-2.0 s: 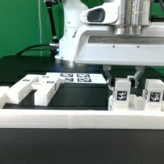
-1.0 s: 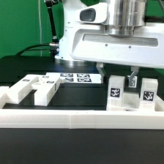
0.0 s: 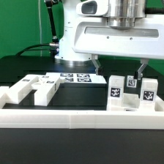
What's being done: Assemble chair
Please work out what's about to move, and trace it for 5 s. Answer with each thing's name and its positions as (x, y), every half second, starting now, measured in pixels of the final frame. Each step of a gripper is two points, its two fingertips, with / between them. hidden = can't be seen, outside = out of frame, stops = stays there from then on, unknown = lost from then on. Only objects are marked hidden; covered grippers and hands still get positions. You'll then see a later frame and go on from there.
white chair seat with legs: (132, 98) (132, 98) (132, 98) (132, 98) (132, 98) (132, 98) (132, 99) (133, 99) (133, 96) (133, 85) (127, 79)
gripper: (103, 75)/(134, 78) (104, 72)/(134, 74) (104, 77)/(133, 79) (104, 85)/(132, 88) (104, 94)/(131, 97) (101, 100)/(128, 103) (101, 100)/(129, 104) (110, 101)/(114, 102) (110, 99)/(111, 100) (111, 81)/(112, 81) (106, 75)/(107, 76)

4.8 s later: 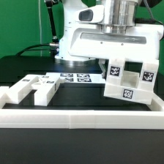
white chair seat with legs: (131, 81) (120, 77) (110, 79) (101, 83) (99, 87) (100, 88) stops
gripper: (108, 78)/(110, 78) (101, 70)/(102, 70) (93, 71)/(94, 71) (82, 73)/(83, 73) (76, 75)/(85, 79) (64, 75)/(88, 83) (58, 70)/(83, 78) (47, 70)/(74, 74) (45, 71)/(74, 74) (35, 70)/(65, 71) (30, 73)/(59, 75)

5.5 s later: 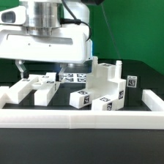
white chair backrest: (36, 87) (36, 87) (36, 87) (36, 87) (36, 87) (36, 87) (36, 87) (35, 88) (35, 83) (36, 72) (36, 64)
gripper: (28, 78)/(55, 80) (28, 81)/(55, 84) (29, 82)/(56, 84) (29, 83)/(56, 84) (30, 88)/(56, 89) (31, 95)/(57, 96) (32, 96)/(58, 97) (39, 96)/(51, 97) (39, 96)/(51, 96) (40, 82)/(52, 82) (44, 69)/(56, 69)

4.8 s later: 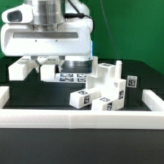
white chair backrest: (36, 65) (37, 64) (45, 60) (56, 56) (65, 53) (77, 49) (87, 48) (93, 49) (102, 49) (107, 51) (109, 52)
gripper: (43, 72)/(55, 72) (42, 72)/(55, 72) (52, 65)/(64, 65) (59, 64)/(72, 64) (63, 57)/(74, 58) (76, 55)/(87, 56) (83, 53)/(95, 54) (92, 53)/(104, 54) (97, 53)/(108, 54) (102, 53)/(113, 55) (106, 56)/(117, 58)

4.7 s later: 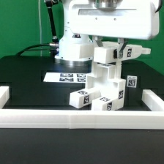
white chair seat with legs: (100, 88) (100, 88) (100, 88) (100, 88) (100, 88) (98, 88) (96, 88) (94, 88) stops
white chair backrest: (108, 52) (110, 53) (110, 53) (111, 53) (111, 54) (108, 60) (104, 68) (102, 71) stops
gripper: (103, 55)/(114, 56) (106, 56)/(117, 58) (107, 57)/(119, 58) (107, 57)/(119, 59) (106, 58)/(118, 60) (104, 64)/(116, 66) (103, 71)/(114, 73) (100, 77)/(111, 79) (99, 77)/(111, 79) (91, 77)/(117, 82) (97, 58)/(123, 61)

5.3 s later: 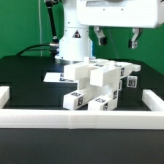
gripper: (105, 45)/(130, 47) (120, 45)/(143, 48) (122, 47)/(143, 50) (130, 55)/(150, 58) (130, 57)/(150, 60) (128, 64)/(148, 68) (126, 71)/(144, 76) (125, 72)/(144, 77) (129, 74)/(148, 79) (125, 77)/(144, 83) (125, 78)/(140, 83)

